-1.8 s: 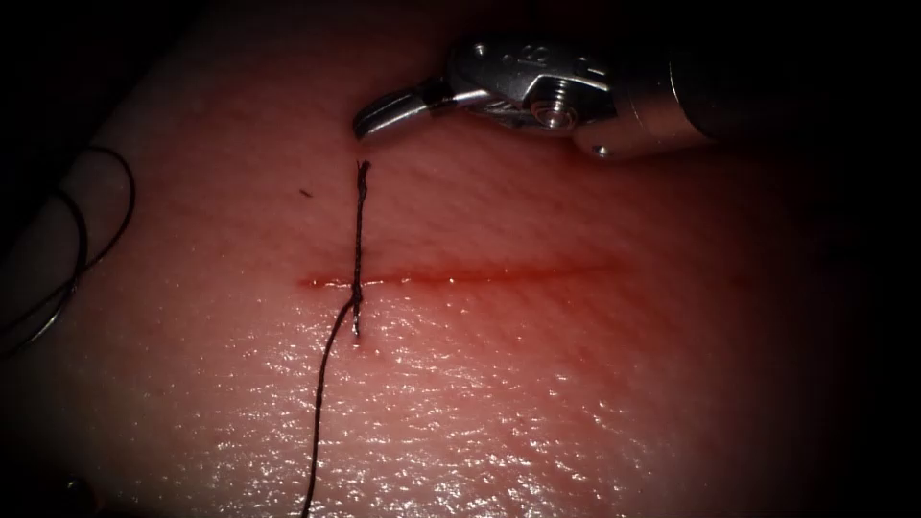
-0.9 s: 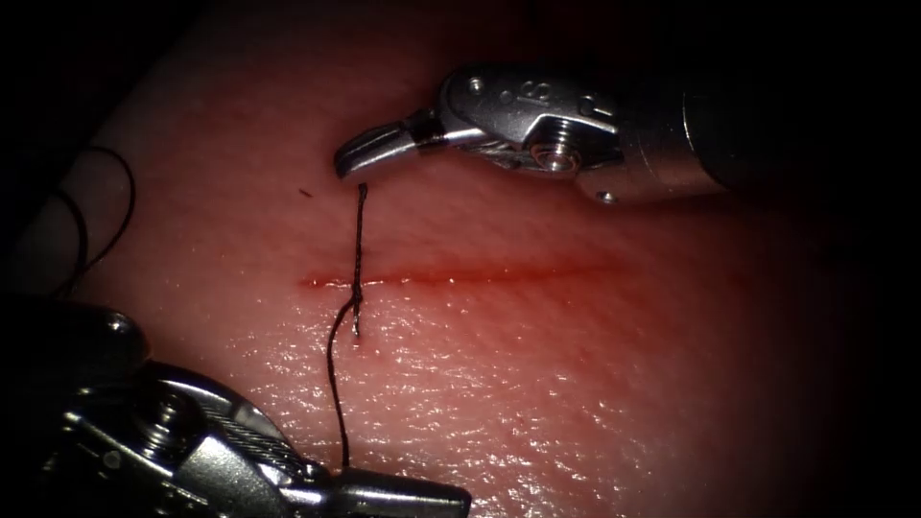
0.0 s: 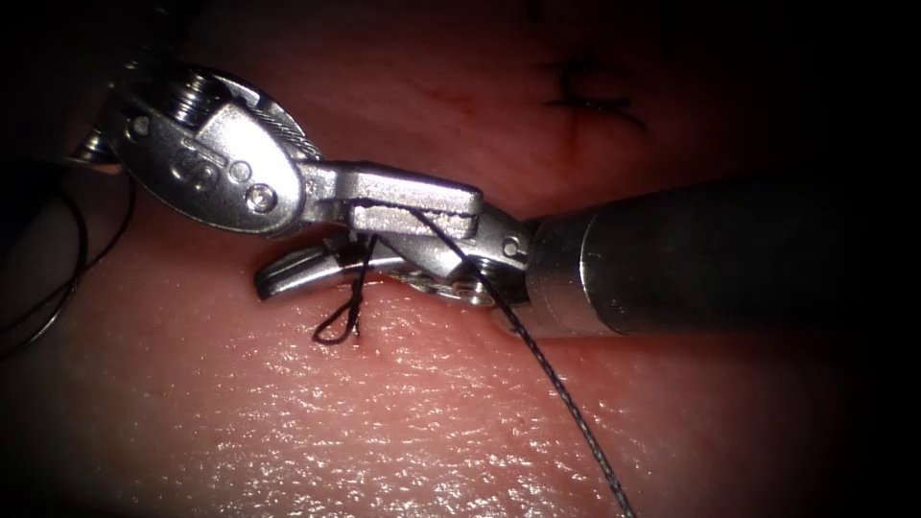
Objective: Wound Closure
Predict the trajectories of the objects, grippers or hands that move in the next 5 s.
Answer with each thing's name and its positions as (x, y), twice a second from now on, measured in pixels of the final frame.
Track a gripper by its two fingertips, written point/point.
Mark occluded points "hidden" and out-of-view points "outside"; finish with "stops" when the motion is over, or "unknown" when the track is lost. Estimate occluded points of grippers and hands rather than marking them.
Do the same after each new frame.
black suture thread: (429, 288) (394, 273) (385, 278) (376, 283) (368, 286) (361, 290) (359, 299) (355, 314) (363, 319) (389, 328) (440, 308)
left gripper: (481, 201)/(473, 229) (448, 158)/(440, 186) (416, 158)/(410, 183) (388, 163)/(382, 186) (368, 186)/(363, 208) (349, 210)/(345, 230) (359, 259)/(355, 280) (364, 318)/(359, 338) (389, 332)/(386, 353) (427, 309)/(424, 331) (495, 298)/(492, 317)
right gripper: (256, 282)/(263, 296) (232, 291)/(239, 307) (234, 239)/(237, 255) (244, 193)/(243, 209) (281, 167)/(280, 182) (319, 141)/(317, 155) (298, 149)/(312, 219) (304, 186)/(301, 234) (298, 200)/(273, 235) (378, 211)/(337, 243) (439, 204)/(396, 229)

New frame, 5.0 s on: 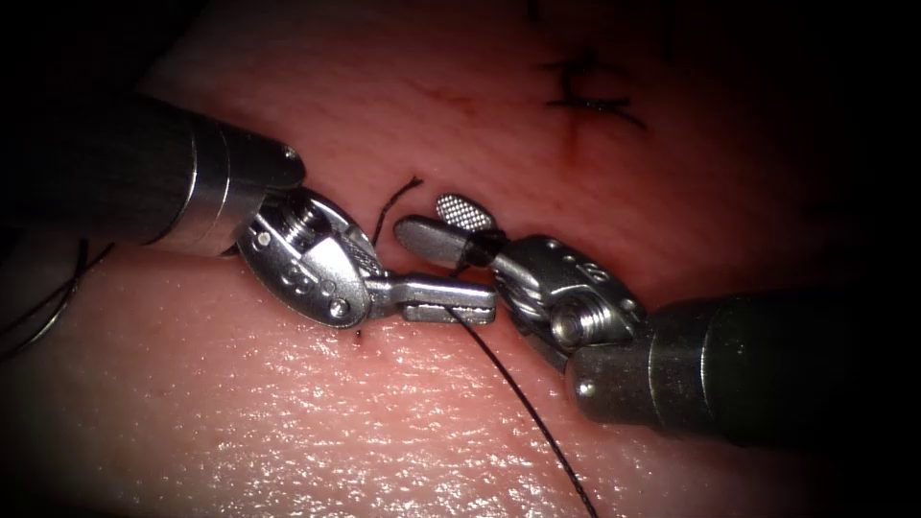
black suture thread: (440, 308) (436, 303) (430, 299) (418, 296) (404, 289) (410, 275) (424, 263) (442, 260) (445, 261) (437, 265) (463, 273)
left gripper: (495, 298)/(492, 317) (487, 289)/(483, 308) (478, 281)/(474, 300) (454, 272)/(450, 290) (401, 223)/(397, 243) (381, 165)/(379, 185) (406, 127)/(403, 144) (455, 103)/(451, 119) (480, 74)/(476, 87) (488, 40)/(486, 49) (550, 26)/(550, 35)
right gripper: (439, 204)/(396, 229) (416, 188)/(369, 210) (390, 177)/(350, 195) (362, 189)/(356, 196) (360, 199)/(356, 208) (355, 224)/(351, 234) (345, 275)/(341, 286) (333, 299)/(330, 310) (314, 338)/(311, 349) (291, 388)/(288, 399) (286, 391)/(283, 401)

